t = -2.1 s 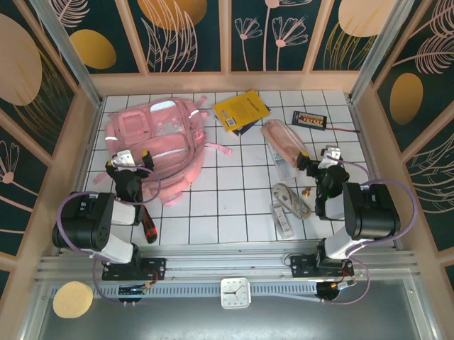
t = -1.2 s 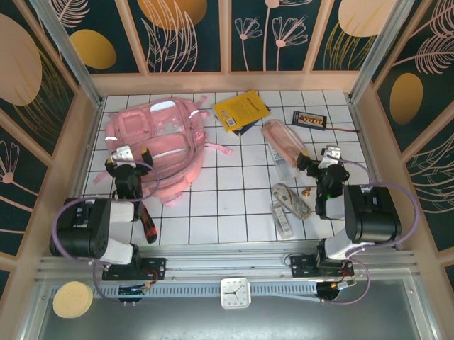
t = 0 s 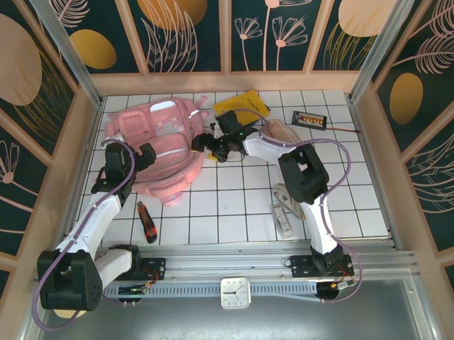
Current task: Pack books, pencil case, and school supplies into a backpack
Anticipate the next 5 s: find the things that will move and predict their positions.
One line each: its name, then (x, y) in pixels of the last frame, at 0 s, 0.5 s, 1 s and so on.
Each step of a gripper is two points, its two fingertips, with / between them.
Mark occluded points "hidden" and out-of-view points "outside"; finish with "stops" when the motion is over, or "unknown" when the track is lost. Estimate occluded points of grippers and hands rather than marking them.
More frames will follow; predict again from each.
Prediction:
pink backpack: (157, 147) (157, 147) (165, 152) (167, 154) (168, 155) (168, 157) (170, 160) (174, 165) stops
robot's left gripper: (123, 159)/(146, 147) (124, 161)/(147, 150) (149, 160)/(173, 160) (174, 157)/(195, 165) (179, 157)/(198, 166) (191, 161)/(192, 162) (183, 151)/(184, 152) stops
robot's right gripper: (192, 149)/(206, 155) (193, 155)/(199, 157) (206, 163)/(206, 163) (203, 163)/(203, 163) (207, 167)/(207, 168) (209, 168)/(209, 168) (209, 161)/(215, 161) (225, 149)/(230, 147) (225, 166)/(229, 157) (222, 159)/(224, 149) (217, 164)/(217, 156)

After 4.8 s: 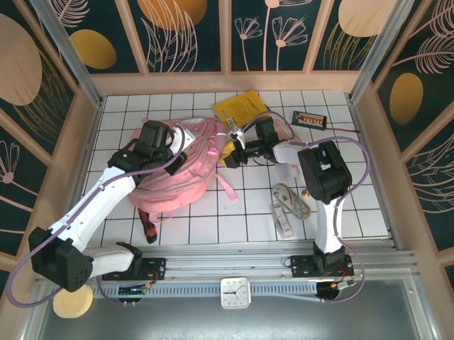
pink backpack: (175, 164) (175, 164) (176, 164) (178, 162) (184, 150) (195, 137) (198, 135) (197, 131) (194, 129) (198, 131) (204, 137)
yellow book: (241, 110) (241, 110) (241, 110) (241, 110) (243, 108) (248, 107) (249, 107) (249, 108) (251, 108) (256, 108) (258, 108)
robot's left gripper: (181, 151)/(182, 152) (181, 152)/(182, 153) (181, 152)/(182, 152) (188, 148)/(189, 149) (204, 131)/(205, 131) (221, 112)/(222, 112) (221, 111)/(222, 111) (218, 101)/(219, 101) (218, 102)/(219, 101) (218, 98)/(219, 97) (221, 99)/(222, 99)
robot's right gripper: (219, 161)/(221, 151) (217, 164)/(218, 159) (220, 167)/(220, 167) (223, 169)/(223, 169) (223, 170)/(223, 169) (219, 167)/(220, 167) (200, 164)/(200, 164) (176, 164)/(177, 164) (168, 167)/(168, 167) (159, 175)/(170, 169) (191, 186)/(202, 175)

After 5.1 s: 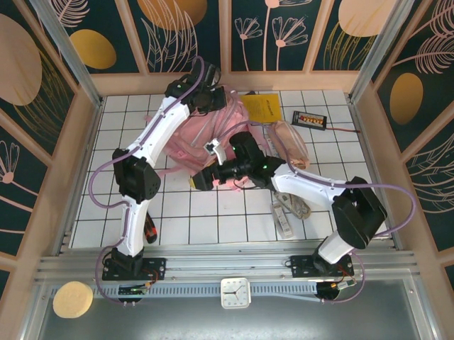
pink backpack: (205, 139) (207, 140) (207, 139) (207, 134) (209, 133) (210, 131) stops
robot's left gripper: (221, 101)/(222, 101) (222, 104)/(223, 103) (212, 106)/(225, 103) (177, 163)/(196, 163) (188, 161)/(203, 164) (192, 155)/(202, 158) (195, 154)/(198, 155) (191, 154)/(198, 156) stops
robot's right gripper: (190, 182)/(201, 171) (217, 154)/(231, 153) (214, 136)/(214, 136) (210, 120)/(210, 121) (208, 114)/(209, 114) (207, 110)/(208, 111) (211, 109)/(212, 110) stops

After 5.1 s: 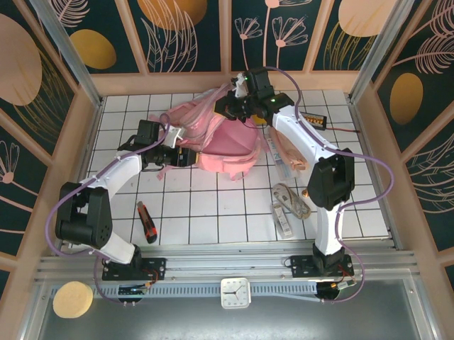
pink backpack: (212, 130) (214, 130) (214, 131) (214, 131) (214, 132) (213, 132) (211, 133) (202, 135) (200, 137) (199, 139) (196, 142)
robot's left gripper: (189, 156)/(198, 157) (197, 157)/(200, 158) (181, 155)/(182, 155) (184, 153)/(193, 155) (188, 129)/(209, 139) (198, 116)/(209, 121) (197, 114)/(197, 114) (185, 108)/(186, 108) (165, 95)/(165, 94) (174, 112)/(174, 112) (170, 118)/(178, 116)
robot's right gripper: (213, 109)/(214, 109) (213, 109)/(214, 109) (215, 111)/(215, 111) (215, 112)/(216, 113) (211, 112)/(212, 113) (203, 108)/(206, 110) (218, 129)/(232, 134) (213, 182)/(228, 177) (217, 180)/(232, 174) (240, 114)/(258, 119) (266, 107)/(279, 121)

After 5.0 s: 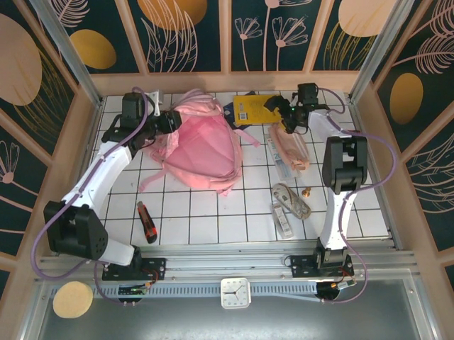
pink backpack: (196, 142) (185, 144) (186, 146) (187, 146) (187, 146) (187, 146) (185, 146) (182, 146) stops
yellow book: (259, 109) (259, 109) (259, 109) (259, 109) (259, 109) (254, 109) (251, 108) (248, 113) (247, 135) (248, 140) (248, 140)
robot's left gripper: (170, 118)/(178, 116) (154, 71)/(175, 67) (215, 83)/(228, 76) (229, 94)/(240, 86) (232, 107)/(242, 99) (235, 111)/(245, 103) (233, 110)/(243, 103) (234, 112)/(244, 105) (250, 123)/(260, 118) (236, 118)/(250, 114) (231, 119)/(244, 116)
robot's right gripper: (266, 107)/(279, 122) (259, 96)/(267, 114) (270, 85)/(281, 100) (271, 99)/(283, 111) (271, 103)/(285, 113) (269, 104)/(280, 112) (274, 111)/(274, 111) (266, 108)/(266, 108) (252, 149)/(261, 153) (256, 149)/(269, 159) (256, 153)/(268, 164)

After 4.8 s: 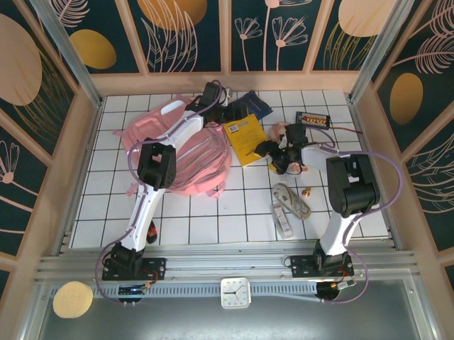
yellow book: (248, 140) (248, 140) (247, 139) (247, 136) (246, 132) (247, 126) (248, 123) (248, 122) (246, 120) (243, 121) (241, 123)
robot's left gripper: (233, 115)/(246, 111) (235, 122)/(245, 119) (238, 121)/(247, 118) (238, 123)/(247, 120) (235, 124)/(252, 119) (224, 132)/(238, 119) (240, 133)/(247, 116) (236, 137)/(244, 120) (236, 143)/(244, 125) (240, 134)/(243, 123) (240, 128)/(241, 126)
robot's right gripper: (255, 153)/(268, 164) (256, 150)/(267, 162) (255, 147)/(263, 154) (258, 144)/(259, 145) (259, 142)/(259, 142) (262, 132)/(262, 132) (258, 128)/(259, 128) (257, 128)/(257, 128) (255, 125)/(255, 125) (252, 127)/(252, 128) (260, 117)/(272, 132)

